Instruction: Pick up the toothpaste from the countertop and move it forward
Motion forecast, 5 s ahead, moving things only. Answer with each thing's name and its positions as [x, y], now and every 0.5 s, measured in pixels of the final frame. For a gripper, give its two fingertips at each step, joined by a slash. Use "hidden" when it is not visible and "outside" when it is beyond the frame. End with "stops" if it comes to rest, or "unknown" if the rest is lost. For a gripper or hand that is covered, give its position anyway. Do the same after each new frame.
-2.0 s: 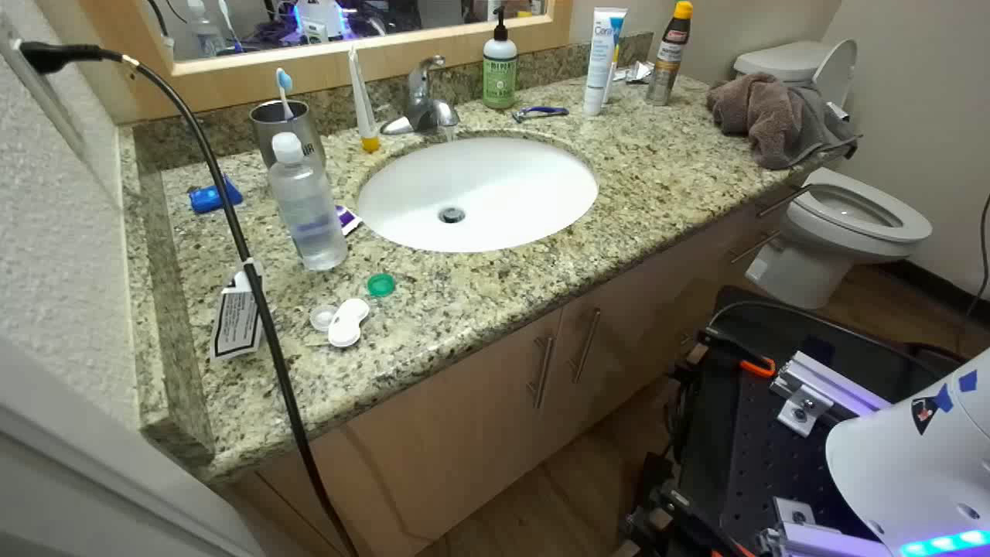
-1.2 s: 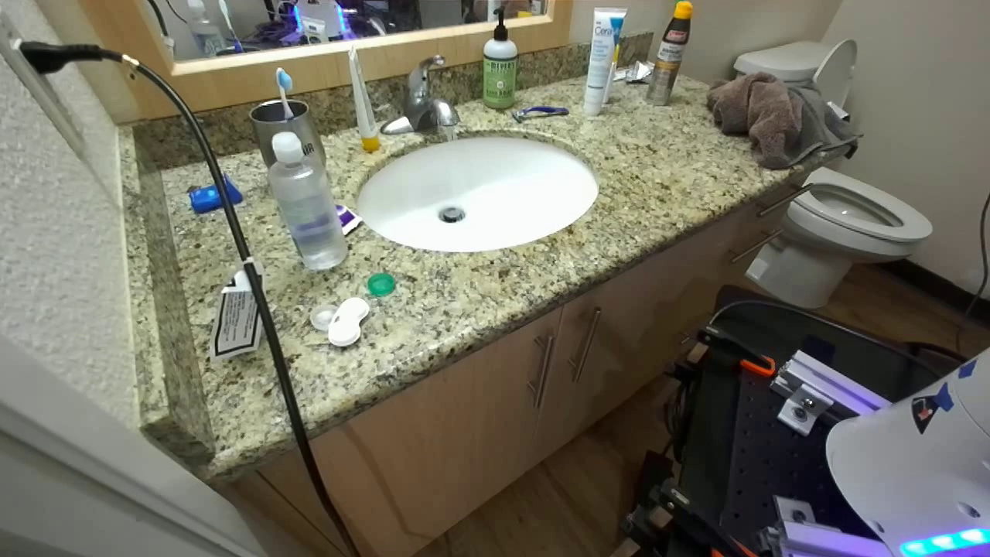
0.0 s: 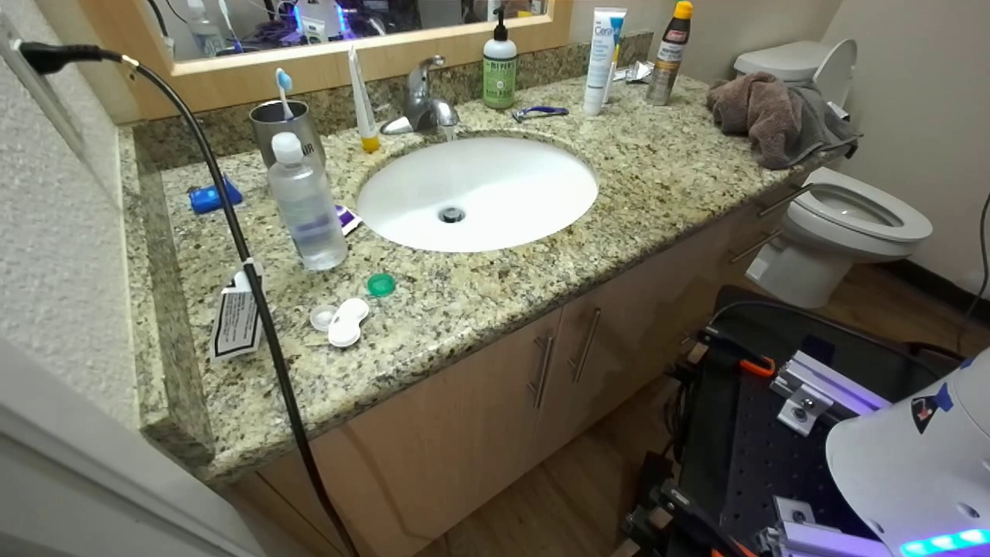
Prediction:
black robot gripper: outside outside outside outside outside outside outside [606, 26]/[602, 11] [604, 33]/[609, 16] [609, 46]/[614, 27] [613, 48]/[612, 37]

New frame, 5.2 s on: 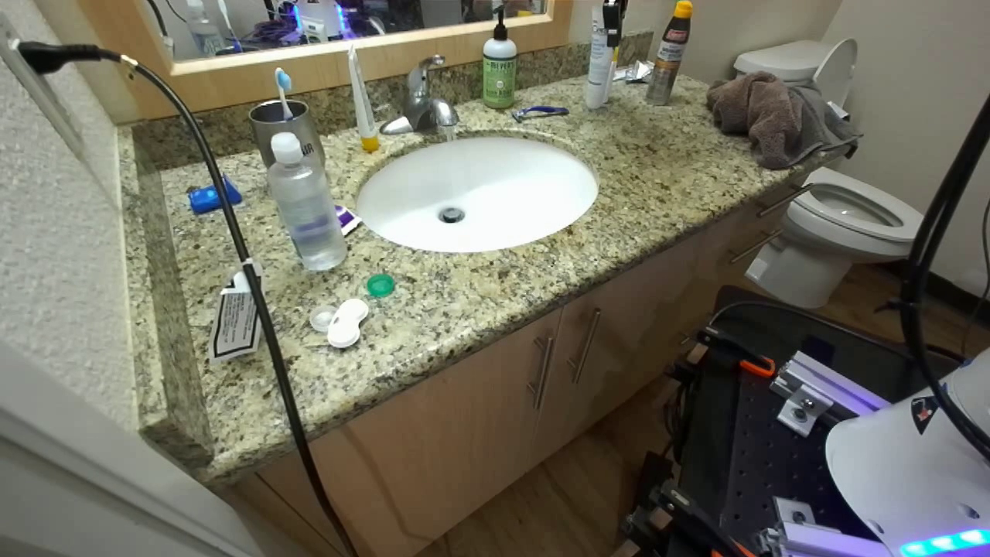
white and blue CeraVe tube: [600, 56] [600, 49] [615, 25] [657, 19] [684, 30] [658, 56] [657, 74] [694, 84] [716, 98] [705, 105] [694, 106]
black robot gripper: [613, 46]/[611, 40] [615, 37]/[613, 31] outside [698, 2]/[693, 0] [700, 4]/[695, 0] [679, 33]/[674, 27] [684, 53]/[678, 47] [721, 63]/[714, 56] [742, 77]/[734, 71] [731, 86]/[724, 80] [720, 89]/[714, 82]

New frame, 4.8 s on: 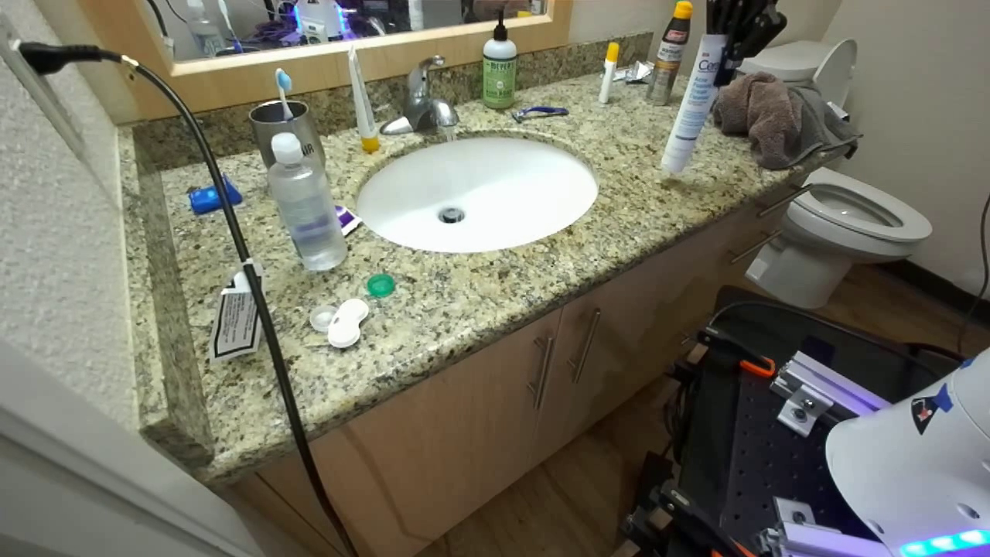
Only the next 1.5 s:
black robot gripper: [721, 87]/[715, 80] [717, 94]/[710, 87] [711, 102]/[700, 90] [707, 101]/[691, 84]

